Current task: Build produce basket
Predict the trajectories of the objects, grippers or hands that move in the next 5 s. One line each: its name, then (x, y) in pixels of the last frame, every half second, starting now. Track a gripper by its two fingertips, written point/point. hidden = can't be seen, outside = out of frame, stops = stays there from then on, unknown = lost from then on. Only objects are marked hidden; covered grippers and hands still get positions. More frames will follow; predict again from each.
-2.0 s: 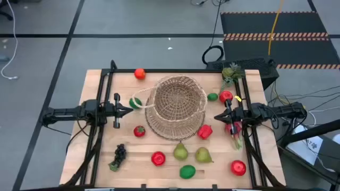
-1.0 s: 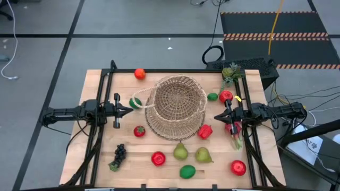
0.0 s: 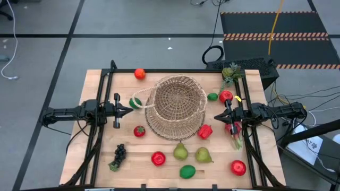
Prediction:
robot's right gripper: (213, 119)/(213, 118) (213, 119)/(213, 118) (213, 119)/(213, 118) (213, 119)/(213, 118) (214, 118)/(214, 117) (216, 116)/(216, 116) (216, 111)/(216, 111) (222, 102)/(222, 102) (225, 98)/(225, 98) (222, 100)/(222, 100) (215, 106)/(215, 106)

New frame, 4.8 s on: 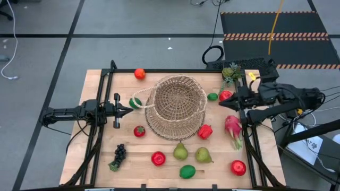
robot's left gripper: (133, 110)/(133, 111) (133, 110)/(133, 111) (133, 108)/(133, 109) (127, 103)/(127, 104) (144, 105)/(144, 105) (151, 124)/(151, 125) (152, 127)/(152, 128) stops
robot's right gripper: (218, 104)/(218, 104) (211, 109)/(211, 109) (211, 111)/(211, 111) (211, 112)/(211, 112) (211, 112)/(211, 112) (212, 116)/(212, 116) (209, 129)/(209, 129) (207, 139)/(206, 137) (207, 140)/(205, 132) (206, 142)/(202, 128) (208, 141)/(204, 127)

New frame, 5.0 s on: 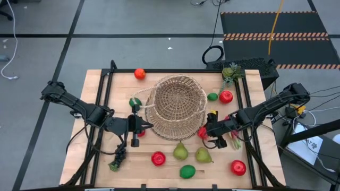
robot's right gripper: (208, 141)/(204, 127) (218, 126)/(220, 113) (221, 110)/(225, 98) (228, 104)/(230, 93) (228, 98)/(229, 88) (229, 98)/(230, 89) (229, 96)/(230, 89) (230, 97)/(231, 91) (227, 94)/(228, 88) stops

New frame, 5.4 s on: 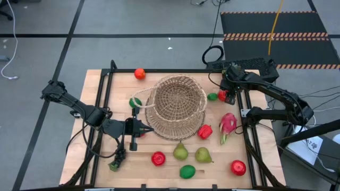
red apple: (224, 95) (224, 95) (224, 95) (224, 94) (224, 92) (222, 106) (216, 127) (203, 140) (194, 131) (189, 113) (183, 94)
robot's right gripper: (226, 93)/(228, 88) (227, 93)/(228, 89) (226, 93)/(227, 89) (226, 93)/(226, 93) (226, 91)/(226, 91) (223, 103)/(223, 103) (223, 126)/(223, 126) (207, 143)/(207, 143) (197, 129)/(197, 129) (190, 106)/(190, 106) (188, 91)/(188, 91)

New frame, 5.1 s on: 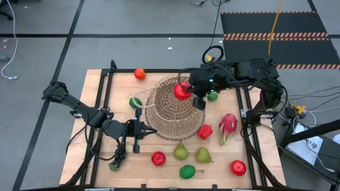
red apple: (182, 91) (174, 106) (171, 118) (175, 117) (178, 115) (178, 110) (178, 103) (177, 97) (176, 93) (174, 94) (172, 96)
robot's right gripper: (186, 91)/(187, 91) (178, 105)/(178, 105) (178, 121)/(178, 121) (185, 117)/(185, 117) (188, 115)/(188, 115) (187, 110)/(187, 110) (187, 106)/(187, 106) (187, 101)/(187, 101) (184, 88)/(184, 88) (176, 89)/(176, 89) (175, 97)/(175, 97)

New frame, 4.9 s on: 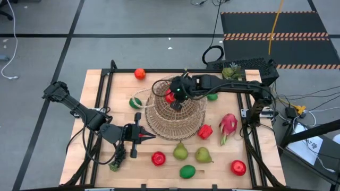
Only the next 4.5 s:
red apple: (172, 95) (173, 98) (174, 101) (188, 110) (190, 99) (188, 105) (185, 107) (190, 103) stops
robot's left gripper: (156, 136)/(156, 137) (156, 136)/(156, 137) (156, 136)/(156, 137) (156, 136)/(156, 137) (156, 136)/(156, 137) (154, 139)/(154, 140) (145, 135)/(145, 136) (135, 118)/(136, 119) (131, 104)/(132, 106) (131, 85)/(134, 91)
robot's right gripper: (175, 96)/(175, 95) (176, 98)/(176, 97) (176, 100)/(176, 100) (173, 101)/(175, 97) (185, 108)/(187, 101) (201, 134)/(202, 127) (198, 154)/(197, 146) (197, 149)/(196, 142) (196, 136)/(197, 130) (194, 133)/(196, 126)

